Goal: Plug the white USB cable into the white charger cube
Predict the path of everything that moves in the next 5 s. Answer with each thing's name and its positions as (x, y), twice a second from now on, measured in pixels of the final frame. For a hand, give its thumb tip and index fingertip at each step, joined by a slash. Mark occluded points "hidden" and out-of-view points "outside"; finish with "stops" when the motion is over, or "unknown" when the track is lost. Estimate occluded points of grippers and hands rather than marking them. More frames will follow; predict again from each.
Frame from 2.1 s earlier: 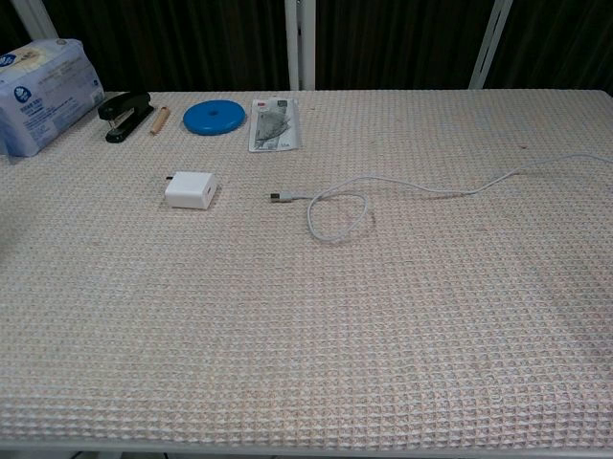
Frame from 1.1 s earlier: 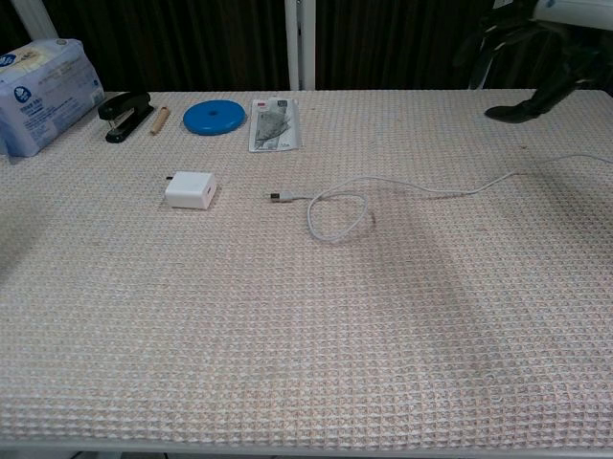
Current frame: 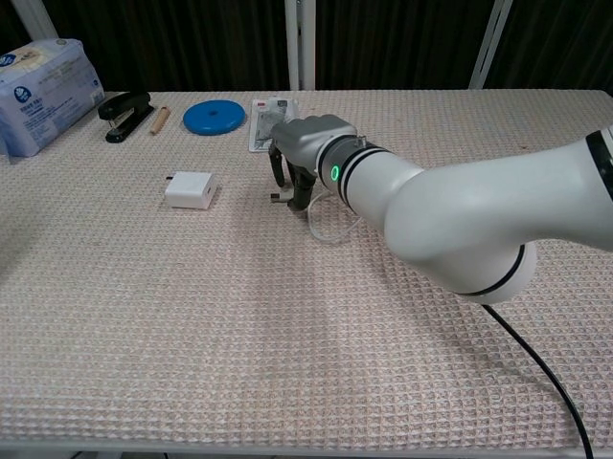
white charger cube: (191, 190) (191, 190) (191, 190) (191, 190) (191, 190) (191, 190) (191, 190) (192, 189) (195, 187) (200, 168) (216, 140)
white USB cable: (412, 189) (412, 189) (412, 189) (414, 188) (426, 175) (462, 142) (473, 141) (474, 143) (479, 145) (480, 156) (448, 166)
left robot hand: outside outside outside outside outside (109, 192)/(143, 138) (162, 204)/(183, 169) (177, 203)/(193, 171) (182, 202)/(195, 170) (189, 183)/(198, 152) (208, 158)/(212, 122)
right robot hand: (290, 205)/(281, 186) (287, 205)/(280, 189) (291, 204)/(285, 190) (294, 198)/(289, 185) (318, 166)/(310, 153) (374, 102)/(364, 88) (391, 99)/(382, 85) (395, 103)/(387, 90) (404, 105)/(397, 92) (407, 118)/(400, 105) (360, 128)/(353, 116)

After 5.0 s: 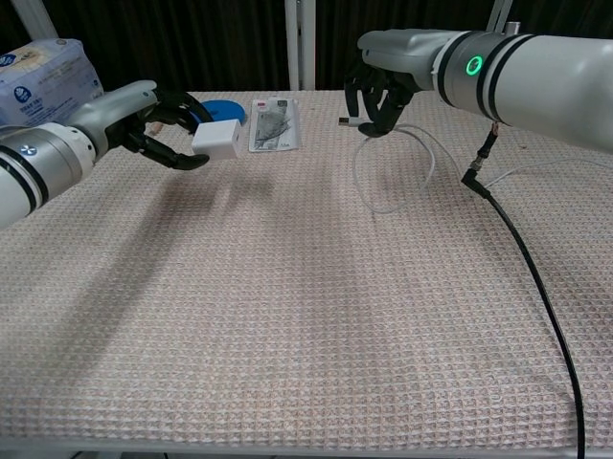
white charger cube: (216, 140) (232, 130) (234, 133) (237, 136) (239, 137) (241, 138) (241, 138) (241, 139) (237, 143) (235, 139) (223, 141)
white USB cable: (448, 166) (414, 173) (403, 174) (397, 175) (395, 175) (394, 177) (392, 178) (391, 179) (388, 180) (390, 177) (386, 175)
left robot hand: (208, 158)/(212, 122) (223, 147)/(227, 113) (225, 149)/(229, 115) (228, 152)/(233, 117) (230, 153)/(235, 119) (232, 154)/(237, 119) (232, 153)/(238, 119) (231, 155)/(237, 120) (229, 161)/(235, 124) (228, 158)/(234, 120) (215, 159)/(220, 122)
right robot hand: (360, 128)/(353, 116) (310, 140)/(304, 126) (293, 142)/(287, 129) (284, 143)/(278, 130) (280, 144)/(275, 131) (278, 146)/(273, 133) (276, 148)/(273, 134) (274, 149)/(271, 135) (271, 152)/(268, 137) (274, 158)/(264, 132) (286, 144)/(278, 124)

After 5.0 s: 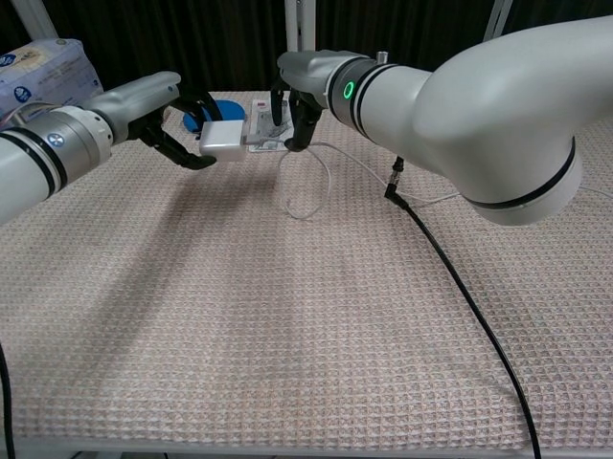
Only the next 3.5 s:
white charger cube: (223, 141) (225, 142) (226, 144) (227, 146) (221, 147) (216, 168) (216, 182) (216, 183)
left robot hand: (215, 159)/(220, 122) (217, 161)/(223, 124) (218, 162)/(225, 125) (220, 165)/(228, 126) (214, 167)/(221, 128) (201, 177)/(212, 134) (137, 147)/(149, 96) outside
right robot hand: (286, 144)/(278, 124) (282, 151)/(278, 140) (275, 149)/(271, 140) (270, 150)/(267, 140) (280, 155)/(267, 125) (332, 140)/(305, 75) (442, 107)/(423, 46) outside

